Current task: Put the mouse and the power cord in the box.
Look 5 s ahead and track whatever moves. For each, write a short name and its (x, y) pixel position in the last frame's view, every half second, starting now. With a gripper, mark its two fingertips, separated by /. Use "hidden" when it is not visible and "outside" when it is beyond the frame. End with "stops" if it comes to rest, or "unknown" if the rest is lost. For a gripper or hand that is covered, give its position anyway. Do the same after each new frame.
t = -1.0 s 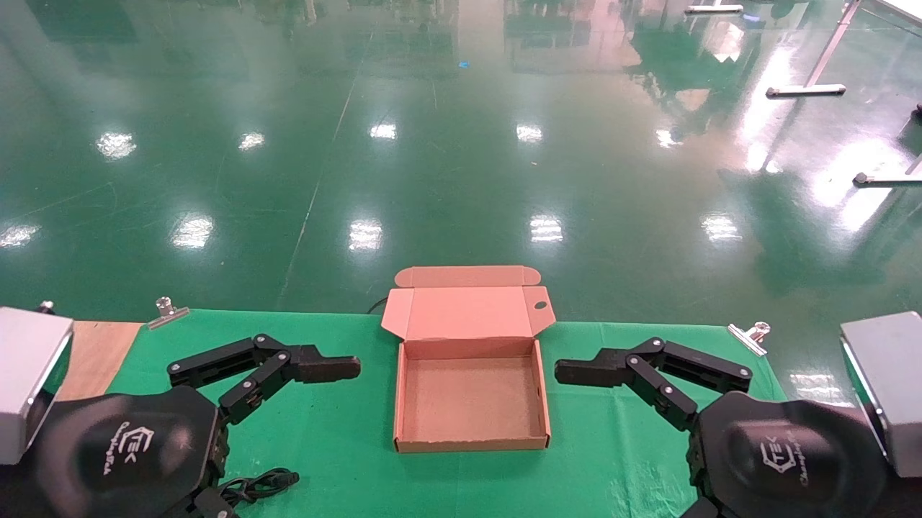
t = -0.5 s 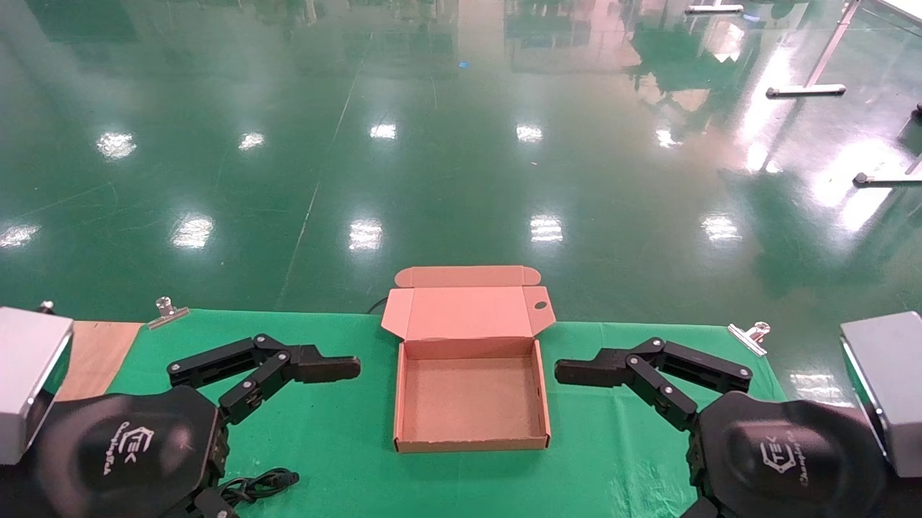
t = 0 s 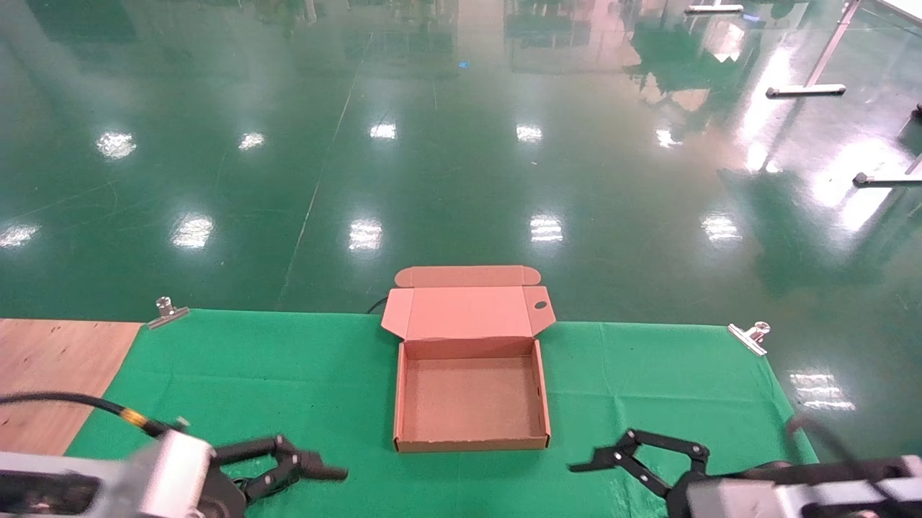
black bundled power cord: (239, 495) (239, 495) (239, 495) (239, 495) (239, 495) (239, 497) (239, 483) (265, 437) (332, 380) (400, 324) (449, 306)
robot's left gripper: outside/(336, 480) outside/(266, 479) outside/(243, 472) outside/(225, 471) outside/(217, 481) outside/(219, 487) (221, 505)/(223, 490) (253, 422)/(255, 409) (327, 311)/(329, 298) (391, 265)/(393, 252) (440, 295)/(440, 284)
robot's right gripper: outside/(583, 499) outside/(659, 479) outside/(666, 493) outside/(660, 497) outside/(660, 500) outside outside (654, 463)/(652, 458) (601, 337)/(599, 332) (538, 262)/(537, 257) (543, 284)/(542, 279)

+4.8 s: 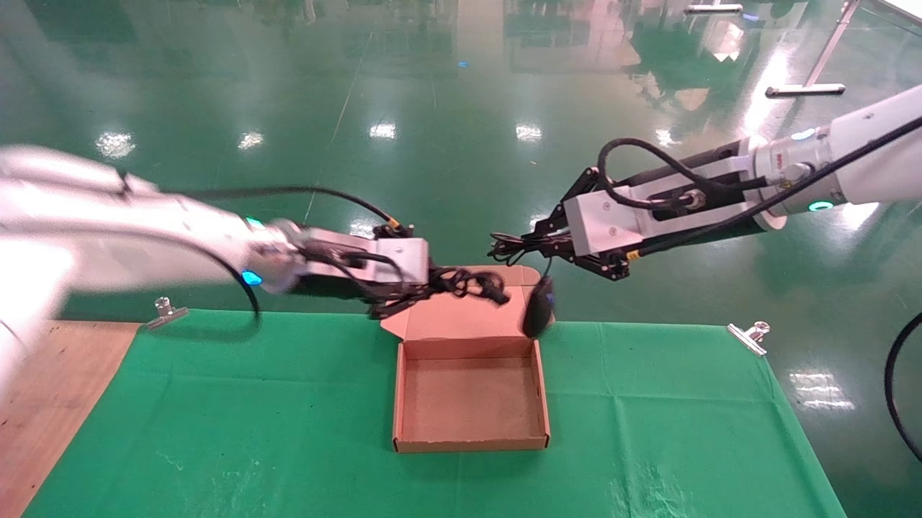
black bundled power cord: (441, 291) (461, 328) (481, 366) (480, 377) stops
black wired mouse: (537, 304) (560, 329) (582, 354) (585, 361) (530, 362) (452, 382) (441, 399) (450, 409) (456, 413) stops
robot's left gripper: (428, 277)/(429, 266) (453, 331)/(452, 320) (465, 365)/(463, 354) (470, 366)/(467, 350) (441, 350)/(427, 316) (337, 364)/(314, 317) (309, 379)/(284, 329) (308, 379)/(282, 329) (313, 377)/(287, 327) (338, 368)/(310, 313) (356, 373)/(331, 307)
robot's right gripper: (537, 269)/(536, 264) (554, 307)/(553, 302) (570, 318)/(568, 313) (569, 322)/(568, 317) (523, 330)/(522, 325) (444, 359)/(443, 354) (458, 396)/(457, 392) (476, 392)/(475, 387) (472, 405)/(469, 387) (459, 430)/(462, 384) (465, 438)/(479, 371)

